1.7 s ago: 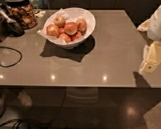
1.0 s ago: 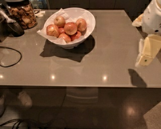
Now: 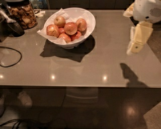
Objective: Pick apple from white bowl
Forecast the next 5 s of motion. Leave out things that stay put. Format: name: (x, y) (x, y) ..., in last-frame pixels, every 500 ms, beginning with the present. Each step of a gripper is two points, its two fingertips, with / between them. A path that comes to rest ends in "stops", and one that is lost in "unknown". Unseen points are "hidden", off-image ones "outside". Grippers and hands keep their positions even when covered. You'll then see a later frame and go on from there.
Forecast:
robot gripper: (129, 53)/(124, 15) (118, 42)/(114, 8) (111, 36)/(108, 4) (106, 32)/(105, 1) (94, 27)/(95, 0) (89, 26)/(89, 0) (83, 25)/(83, 0) (79, 24)/(78, 0) (77, 23)/(74, 0) (75, 23)/(71, 0) (74, 24)/(70, 2)

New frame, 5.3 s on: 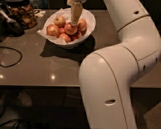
robot gripper: (73, 25)/(69, 4) (73, 27)/(69, 7) (73, 28)/(68, 10) (73, 30)/(68, 11) (72, 31)/(68, 13) (73, 32)/(68, 15) (73, 33)/(68, 17) (73, 34)/(68, 18) (73, 35)/(69, 20) (73, 34)/(69, 21) (73, 34)/(70, 22)

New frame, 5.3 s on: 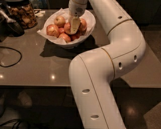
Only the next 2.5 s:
red apple: (70, 28) (70, 28) (71, 28) (72, 26) (73, 21) (72, 16)
robot gripper: (73, 33)/(70, 23) (73, 33)/(70, 23) (73, 32)/(70, 23) (74, 30)/(71, 21) (76, 26)/(72, 15) (76, 22)/(72, 10)

